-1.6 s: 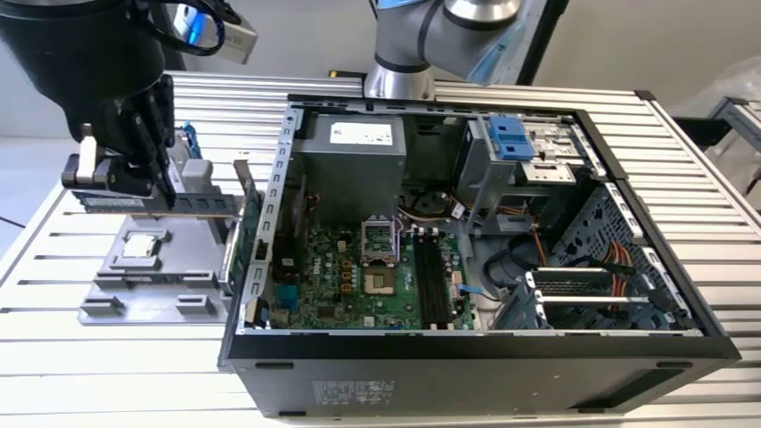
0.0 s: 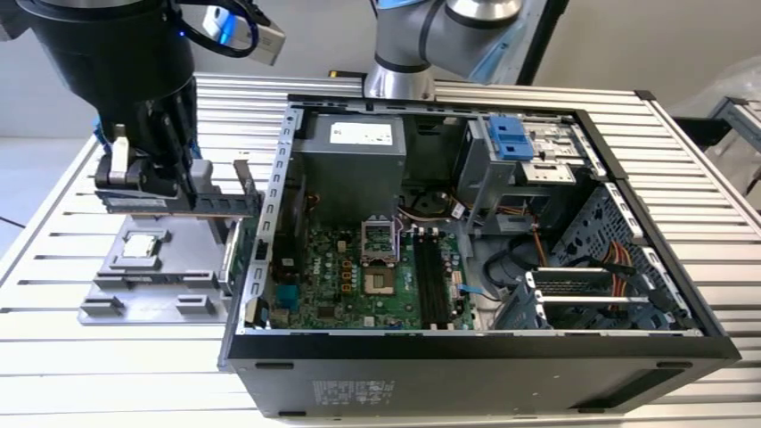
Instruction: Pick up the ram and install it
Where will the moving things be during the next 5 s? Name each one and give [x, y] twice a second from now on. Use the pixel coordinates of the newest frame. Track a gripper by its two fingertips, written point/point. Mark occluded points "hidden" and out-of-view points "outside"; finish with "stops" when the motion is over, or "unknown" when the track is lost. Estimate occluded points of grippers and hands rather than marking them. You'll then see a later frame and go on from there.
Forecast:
RAM stick: [180, 204] [184, 204] [189, 204] [193, 204] [198, 204] [201, 204] [205, 204] [209, 204] [213, 204] [218, 204] [223, 204]
gripper: [185, 202]/[185, 202] [190, 203]/[190, 203] [195, 203]/[195, 203] [200, 203]/[200, 203] [204, 203]/[204, 203] [208, 203]/[208, 203] [213, 203]/[213, 203] [218, 203]/[218, 203] [222, 203]/[222, 203] [225, 203]/[225, 203] [228, 203]/[228, 203]

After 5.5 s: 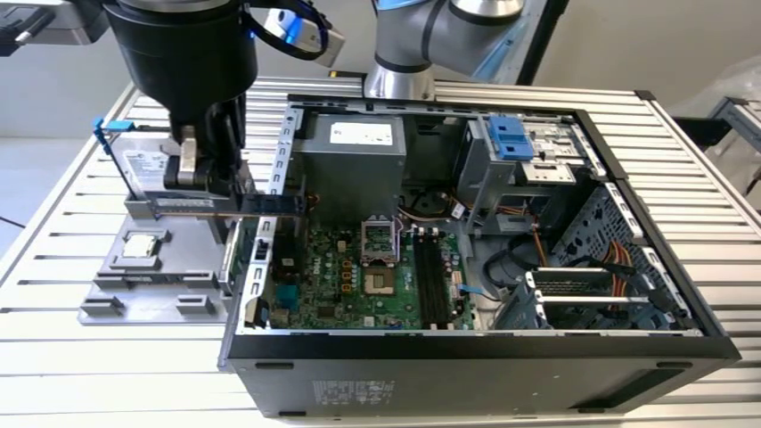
RAM stick: [227, 204] [230, 204] [233, 204] [235, 204] [238, 204] [241, 204] [244, 204] [248, 204] [250, 204] [252, 204] [257, 204]
gripper: [231, 203]/[231, 203] [234, 203]/[234, 203] [237, 203]/[237, 203] [242, 203]/[242, 203] [245, 203]/[245, 203] [248, 203]/[248, 203] [252, 203]/[252, 203] [256, 203]/[256, 203] [257, 203]/[257, 203] [258, 203]/[258, 203] [264, 203]/[264, 203]

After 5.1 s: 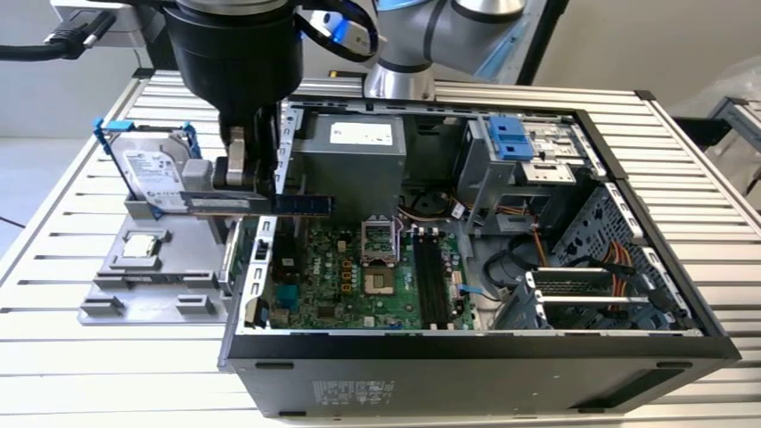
RAM stick: [258, 204] [270, 204] [284, 204] [298, 204] [310, 204] [322, 204] [334, 204] [347, 204] [359, 204] [368, 204] [375, 204]
gripper: [266, 203]/[266, 203] [275, 204]/[275, 204] [288, 204]/[288, 204] [303, 204]/[303, 204] [316, 204]/[316, 204] [329, 204]/[329, 204] [340, 204]/[340, 204] [352, 204]/[352, 204] [363, 205]/[363, 205] [372, 205]/[372, 205] [380, 205]/[380, 205]

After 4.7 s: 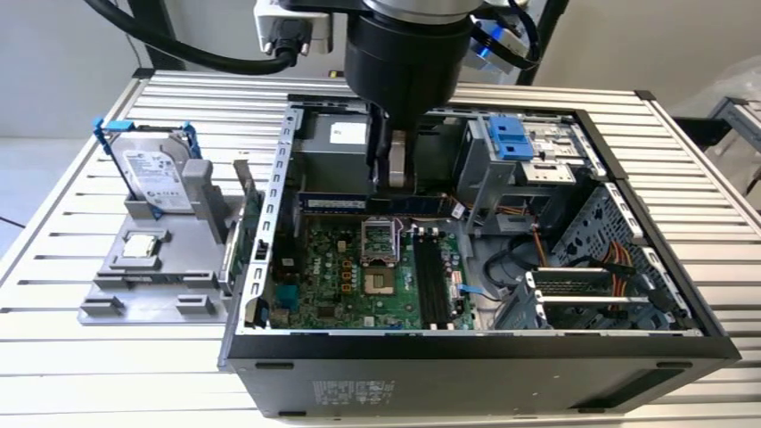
RAM stick: [372, 204] [378, 204] [383, 204] [387, 204] [390, 204] [393, 204] [394, 204] [403, 204] [410, 204] stops
gripper: [376, 205]/[376, 205] [383, 205]/[383, 205] [389, 205]/[389, 205] [393, 205]/[393, 205] [397, 205]/[397, 205] [398, 205]/[398, 205] [400, 205]/[400, 205] [408, 205]/[408, 205] [415, 205]/[415, 205] stops

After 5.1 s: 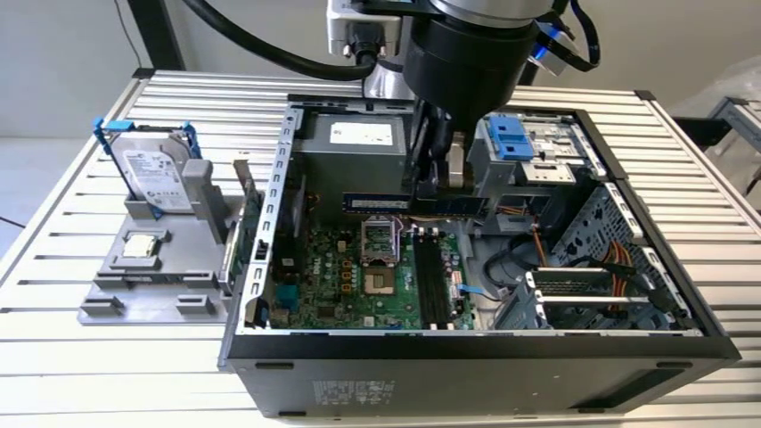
RAM stick: [415, 204] [418, 204] [421, 204] [426, 204] [432, 204] [438, 203] [443, 202] [448, 201] stops
gripper: [418, 205]/[418, 205] [420, 205]/[420, 205] [425, 205]/[425, 205] [428, 205]/[428, 205] [434, 205]/[434, 205] [439, 204]/[439, 204] [444, 202]/[444, 202] [447, 201]/[447, 201] stops

